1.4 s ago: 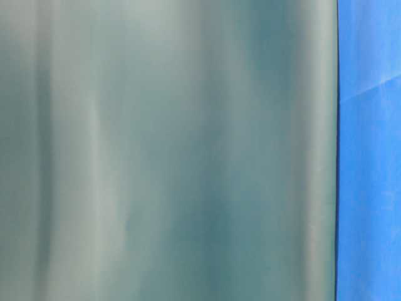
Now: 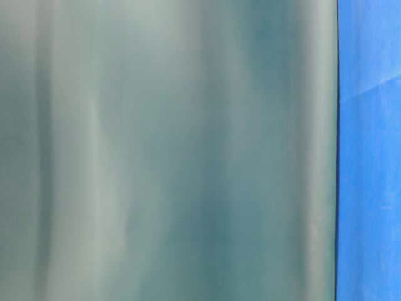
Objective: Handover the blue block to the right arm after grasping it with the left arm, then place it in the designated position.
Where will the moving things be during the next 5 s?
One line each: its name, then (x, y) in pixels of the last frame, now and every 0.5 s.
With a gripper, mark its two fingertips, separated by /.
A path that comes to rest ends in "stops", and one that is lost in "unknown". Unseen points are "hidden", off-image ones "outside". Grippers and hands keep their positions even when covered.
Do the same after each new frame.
left gripper: outside outside outside (162, 183)/(172, 180) (202, 163)/(204, 160) (255, 163)/(251, 158) (262, 170)/(261, 165) (266, 174)/(267, 169) (266, 174)/(267, 169) (282, 175)/(281, 171) (350, 176)/(347, 172)

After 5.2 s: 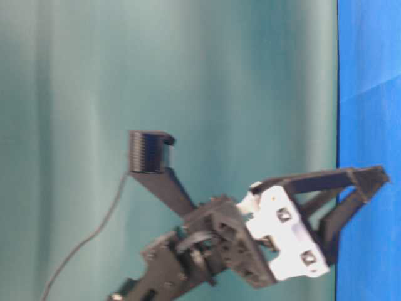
left gripper: (386, 176)/(382, 172) (394, 177)/(393, 174) (400, 176)/(400, 173) (400, 166)/(400, 166) (389, 170)/(388, 169) (324, 178)/(323, 176) (260, 185)/(258, 183) (221, 190)/(218, 187) (221, 191)/(219, 187) (221, 191)/(219, 187) (217, 190)/(215, 187)

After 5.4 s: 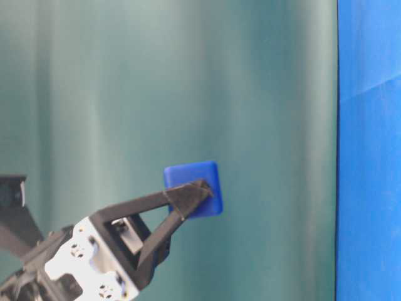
blue block: (194, 191) (143, 214) (135, 230) stops
left gripper: (208, 187)/(206, 184) (151, 209)/(154, 209) (139, 224)/(149, 222) stops
right gripper: outside outside outside outside outside outside (110, 2)/(177, 0) (109, 2)/(176, 0) (107, 2)/(174, 0) (99, 8)/(169, 0) (91, 97)/(162, 74)

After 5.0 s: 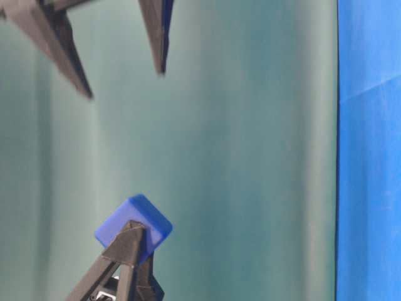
blue block: (133, 230) (133, 230) (133, 230) (132, 231) (131, 232) (134, 231) (141, 227) (138, 122) (133, 63) (127, 54) (120, 46)
left gripper: (137, 224)/(147, 222) (137, 224)/(147, 222) (137, 224)/(147, 222) (137, 225)/(147, 223) (135, 227)/(146, 224) (133, 227)/(147, 224) (130, 228)/(147, 223) (122, 233)/(144, 221) stops
right gripper: (91, 97)/(162, 74) (101, 212)/(172, 190) (100, 251)/(172, 229) (106, 259)/(175, 236) (112, 260)/(174, 235) (114, 258)/(176, 234) (123, 252)/(183, 226) (120, 147)/(179, 122) (118, 92)/(173, 66) (112, 71)/(160, 56) (106, 52)/(147, 47)

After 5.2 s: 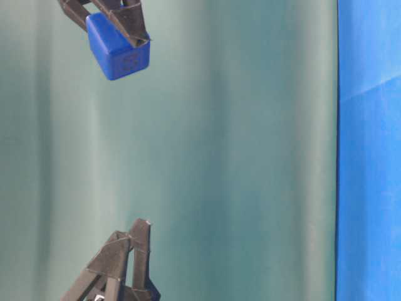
blue block: (118, 43) (120, 42) (121, 42) (122, 42) (125, 41) (152, 25) (182, 27) (214, 40) (259, 63) (338, 115) (393, 151)
right gripper: (103, 43)/(141, 44) (113, 42)/(137, 45) (114, 41)/(139, 45) (115, 41)/(140, 44) (118, 40)/(143, 43) (147, 26)/(173, 23) (179, 30)/(206, 24) (212, 43)/(241, 36) (258, 66)/(284, 58) (338, 117)/(353, 112) (397, 160)/(400, 157)

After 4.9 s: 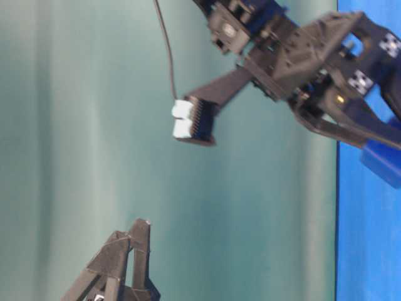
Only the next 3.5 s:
left gripper: (122, 233)/(144, 221) (122, 233)/(144, 221) (122, 233)/(143, 221) (119, 232)/(142, 220) (119, 232)/(142, 219) (115, 230)/(138, 218) (109, 228)/(133, 216) (109, 228)/(133, 216)
right gripper: (395, 152)/(400, 149) (400, 180)/(400, 175) (400, 182)/(400, 183) (400, 179)/(400, 181) (349, 144)/(362, 149) (227, 77)/(232, 79) (174, 33)/(177, 35) (151, 38)/(154, 40)

